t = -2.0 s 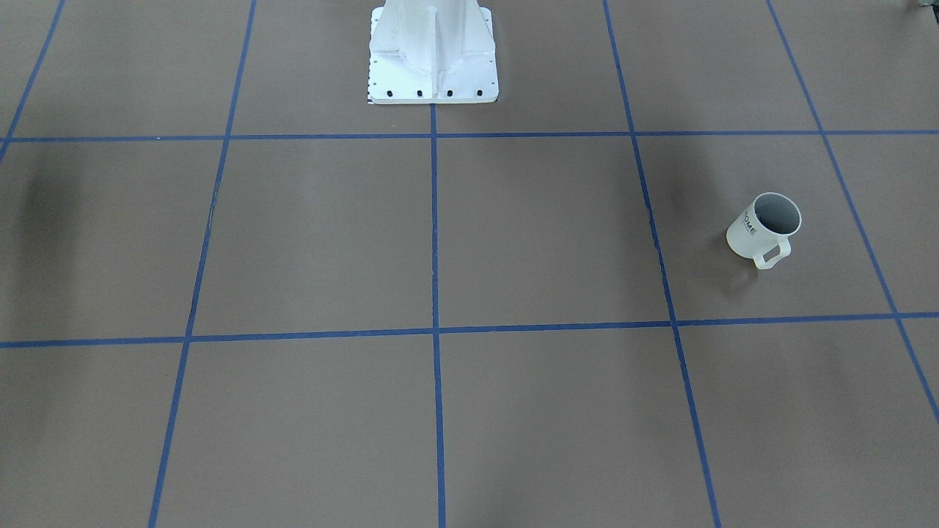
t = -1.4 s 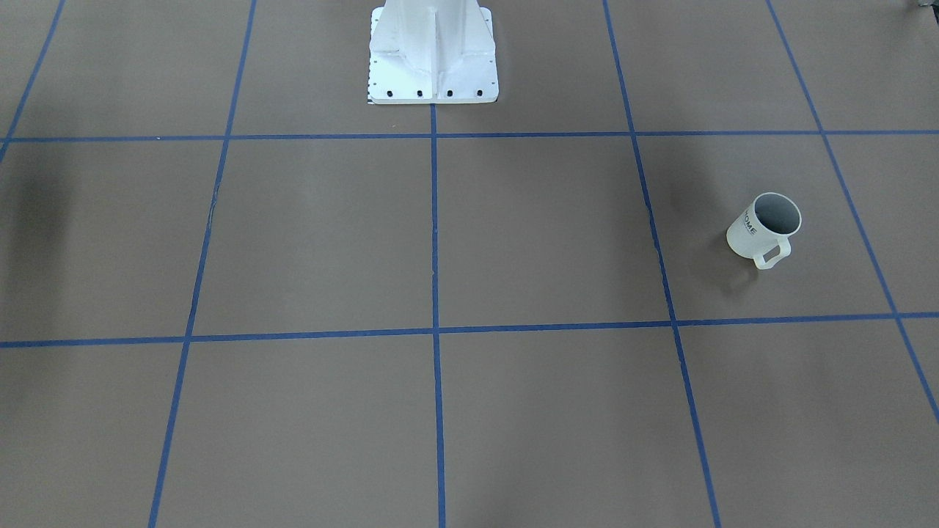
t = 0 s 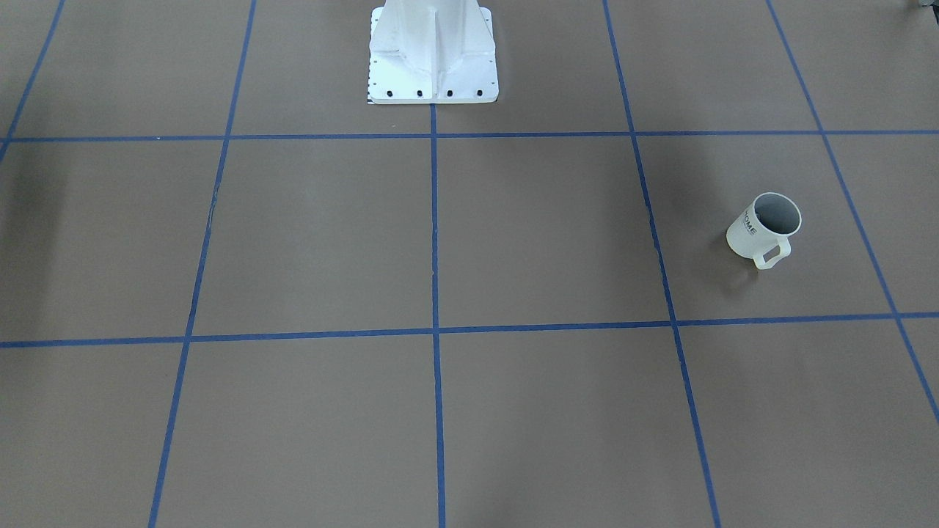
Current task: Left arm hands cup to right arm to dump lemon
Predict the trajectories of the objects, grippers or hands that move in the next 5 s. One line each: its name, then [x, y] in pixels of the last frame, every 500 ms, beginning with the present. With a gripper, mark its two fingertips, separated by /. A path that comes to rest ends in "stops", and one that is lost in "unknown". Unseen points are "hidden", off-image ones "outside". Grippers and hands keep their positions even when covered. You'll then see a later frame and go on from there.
white mug: [764, 229] [764, 229] [764, 229] [764, 229] [764, 228] [760, 227] [757, 226] [715, 223] [656, 219] [551, 220] [463, 225]
lemon slice: hidden hidden hidden hidden hidden hidden hidden hidden hidden [500, 214] [460, 219]
robot's left gripper: outside outside/[910, 210] [875, 216]/[828, 212] [845, 206]/[799, 202] [831, 205]/[788, 204] [821, 214]/[779, 213] [799, 219]/[785, 219] [757, 207]/[755, 207] [686, 207]/[684, 207] [575, 198]/[573, 199] [488, 206]/[486, 206]
robot's right gripper: outside outside outside outside outside outside outside outside outside outside [67, 247]/[7, 279]

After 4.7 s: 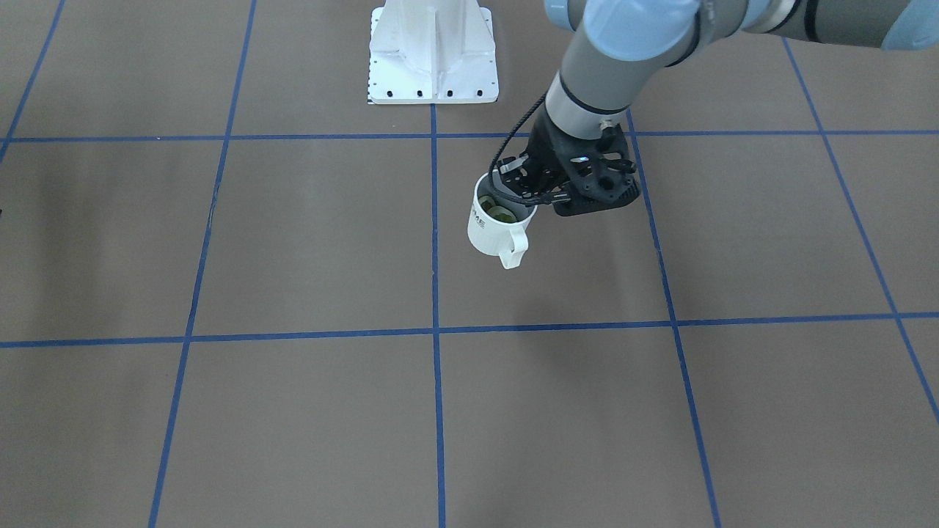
white mug: [502, 220] [429, 230] [387, 244] [383, 248] [384, 247] [386, 245] [377, 236] [371, 230] [365, 224] [361, 218] [361, 214]
lemon slice: [500, 214] [426, 222] [384, 236] [381, 242] [384, 241] [387, 241] [377, 232] [371, 224] [365, 218] [359, 212] [357, 209]
robot's left gripper: [530, 202]/[528, 203] [454, 208]/[452, 209] [412, 222]/[409, 223] [418, 242]/[416, 243] [417, 233]/[415, 234] [412, 221]/[410, 222] [403, 212]/[401, 213] [397, 205]/[395, 206] [391, 197]/[389, 199] [388, 194]/[386, 195] [384, 188]/[382, 189]
robot's right gripper: outside [147, 250]/[91, 283] [285, 225]/[233, 260] [377, 178]/[326, 208] [397, 177]/[344, 204] [396, 189]/[340, 214] [397, 199]/[340, 223] [391, 207]/[332, 231] [394, 210]/[336, 234] stops

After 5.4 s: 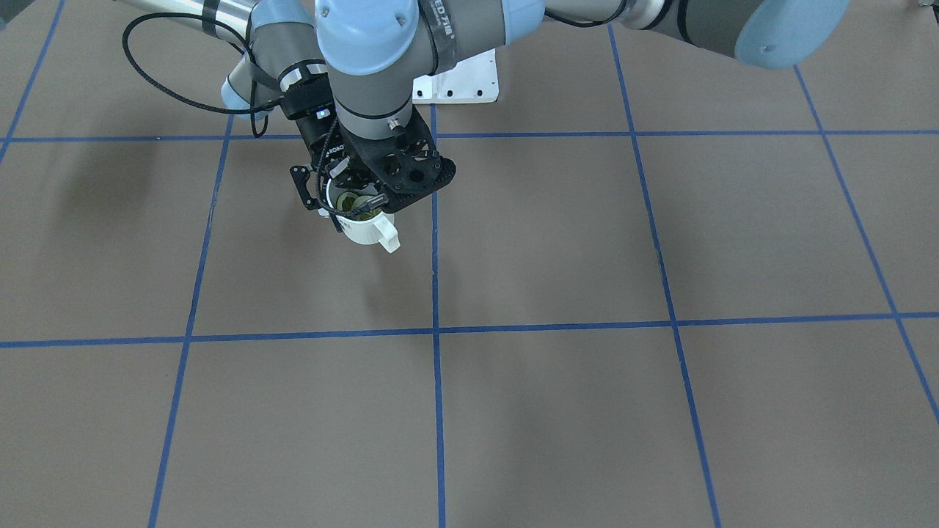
white mug: [361, 211] [306, 216] [251, 221] [141, 231] hidden hidden hidden hidden hidden hidden hidden
lemon slice: [355, 205] [300, 213] [245, 221] [135, 230] hidden hidden hidden hidden hidden hidden hidden
robot's left gripper: [385, 184]/[379, 187] [400, 156]/[348, 177] [415, 153]/[350, 179] [418, 156]/[353, 183] [418, 156]/[353, 183] [416, 155]/[353, 183] [416, 156]/[353, 184] [414, 154]/[351, 181] [413, 153]/[350, 181] [411, 151]/[347, 179] [407, 148]/[342, 175]
robot's right gripper: [395, 215]/[341, 237] [391, 218]/[339, 239] [318, 230]/[264, 250] [178, 240]/[123, 259] [71, 263]/[18, 281] outside outside outside outside outside outside

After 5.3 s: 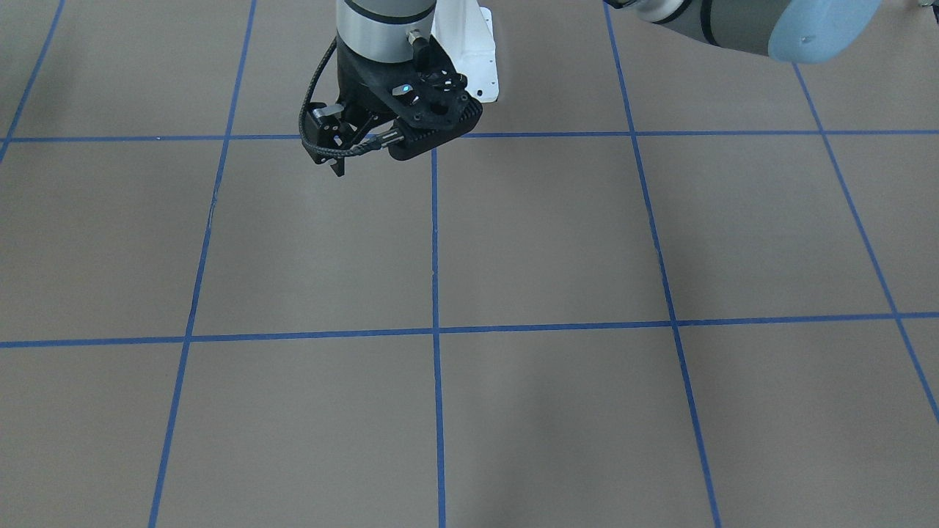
white mug: hidden hidden hidden hidden hidden hidden hidden hidden [147, 336] [240, 299] [337, 262]
robot's left gripper: [406, 143]/[341, 172] [395, 121]/[326, 150] [390, 118]/[318, 146] [390, 120]/[319, 148] [391, 121]/[320, 149] [395, 126]/[325, 155] [396, 130]/[327, 159] [397, 135]/[327, 163] [402, 150]/[332, 180] [416, 184]/[348, 214] [425, 205]/[362, 233]
robot's right gripper: outside outside outside outside outside outside outside outside [162, 345]/[130, 363] [328, 300]/[278, 319] [389, 263]/[335, 283]

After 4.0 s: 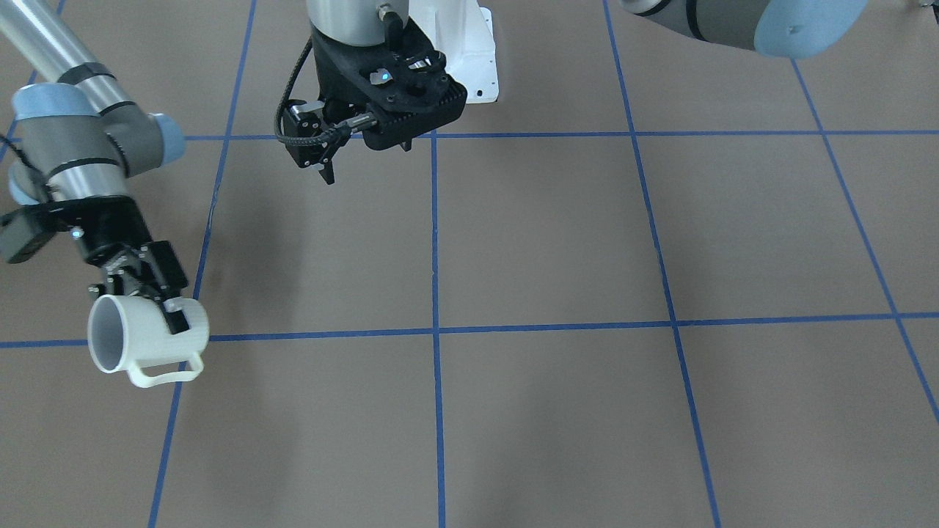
white mug: [147, 336] [243, 298] [340, 260] [368, 248] [368, 245] [368, 243] stops
robot's left gripper: [402, 151]/[332, 180] [417, 185]/[348, 215] [425, 205]/[362, 232] [416, 197]/[360, 222] [406, 194]/[364, 212] [405, 196]/[367, 213] [400, 197]/[370, 211] [397, 198]/[373, 209] [396, 198]/[374, 208] [394, 199]/[376, 208] [386, 203]/[384, 204]
robot's right gripper: [169, 344]/[136, 362] [331, 299]/[280, 318] [390, 263]/[336, 282] [404, 251]/[350, 271] [401, 250]/[347, 269] [401, 244]/[345, 264] stops

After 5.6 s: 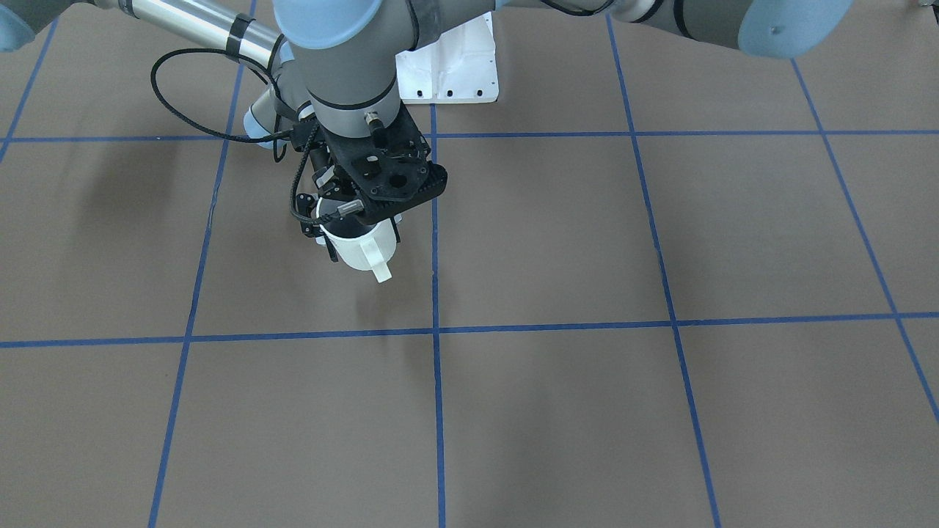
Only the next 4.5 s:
white mug: [358, 238] [416, 218] [473, 198] [595, 209] [689, 212] [761, 209] stops
robot's left gripper: [384, 203]/[382, 204] [392, 186]/[390, 187] [502, 177]/[500, 177] [627, 192]/[624, 192] [743, 205]/[740, 205] [806, 197]/[803, 197] [798, 196]/[796, 195] [808, 200]/[784, 197] [844, 194]/[789, 185] [919, 186]/[858, 182]
robot's right gripper: [396, 250]/[336, 267] [387, 249]/[328, 267] [349, 268]/[292, 286] [264, 303]/[203, 322] [141, 310]/[76, 334] [20, 297]/outside [4, 293]/outside [3, 291]/outside outside outside

